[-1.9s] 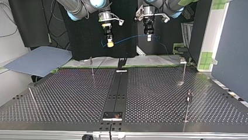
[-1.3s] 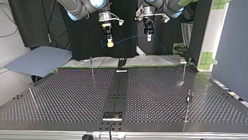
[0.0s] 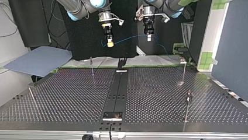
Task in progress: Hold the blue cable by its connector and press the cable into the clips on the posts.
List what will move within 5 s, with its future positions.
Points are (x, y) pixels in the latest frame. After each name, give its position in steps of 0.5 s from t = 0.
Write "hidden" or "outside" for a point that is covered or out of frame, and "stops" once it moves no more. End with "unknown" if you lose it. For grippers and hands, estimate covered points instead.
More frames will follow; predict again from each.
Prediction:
blue cable: (139, 39) (139, 39) (139, 39) (139, 39) (139, 39) (139, 39) (139, 39) (140, 38) (141, 38) (141, 39) (143, 41)
robot's left gripper: (149, 40) (149, 40) (149, 40) (149, 40) (149, 40) (149, 40) (149, 40) (149, 40) (152, 38) (152, 37) (153, 45)
robot's right gripper: (111, 44) (111, 44) (111, 44) (111, 44) (111, 44) (111, 44) (111, 44) (111, 44) (114, 44) (116, 43) (118, 51)

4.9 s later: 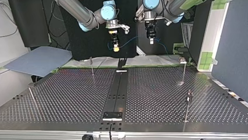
blue cable: (143, 40) (145, 45) (148, 51) (151, 58) (154, 66) (158, 70) (163, 74) (165, 77) (165, 80) (164, 83) (163, 87)
robot's left gripper: (152, 43) (156, 52) (160, 58) (171, 67) (190, 74) (201, 77) (206, 84) (210, 92) (208, 99) (208, 105) (212, 113)
robot's right gripper: (117, 48) (121, 58) (122, 66) (119, 76) (118, 76) (122, 80) (126, 86) (130, 88) (128, 90) (125, 91) (122, 96)

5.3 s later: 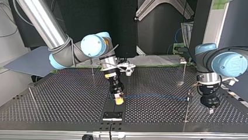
blue cable: (163, 89) (163, 88) (163, 86) (162, 85) stops
robot's left gripper: (212, 112) (210, 111) (210, 103) (203, 95) (196, 87) (189, 80) (197, 87) (195, 92) (196, 89) (195, 86) (195, 86)

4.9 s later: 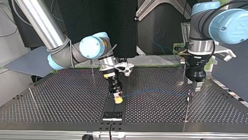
robot's left gripper: (195, 86) (195, 86) (195, 86) (193, 87) (180, 89) (180, 97) (179, 104) (179, 104) (179, 102) (176, 102) (171, 97)
robot's right gripper: (120, 98) (120, 98) (120, 98) (120, 98) (120, 97) (119, 98) (119, 98) (118, 98) (118, 98) (116, 97) (111, 95)

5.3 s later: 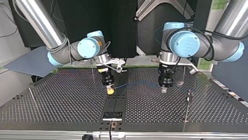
blue cable: (161, 80) (160, 77) (158, 74) (158, 72) (157, 71) (156, 70) (155, 70) (154, 70) (151, 69) (148, 65) (147, 64)
robot's left gripper: (165, 92) (152, 86) (141, 75) (139, 66) (132, 61) (128, 57) (124, 54) (118, 51) (113, 50) (106, 44) (105, 44)
robot's right gripper: (112, 89) (110, 79) (107, 74) (104, 67) (100, 61) (95, 53) (91, 43) (83, 45) (77, 48) (74, 53) (71, 54)

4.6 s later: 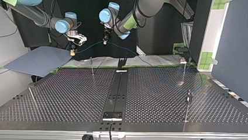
blue cable: (148, 64) (147, 65) (146, 65) (145, 66) (144, 67) (144, 65) (144, 66) (143, 69) (142, 69) (142, 71) (141, 74)
robot's left gripper: (105, 44) (105, 44) (102, 50) (99, 57) (97, 63) (100, 60) (100, 62) (100, 65) (103, 63) (102, 66) (104, 70)
robot's right gripper: (74, 53) (70, 55) (66, 58) (61, 61) (62, 61) (66, 59) (67, 60) (66, 61) (65, 64) (64, 66) (65, 67)

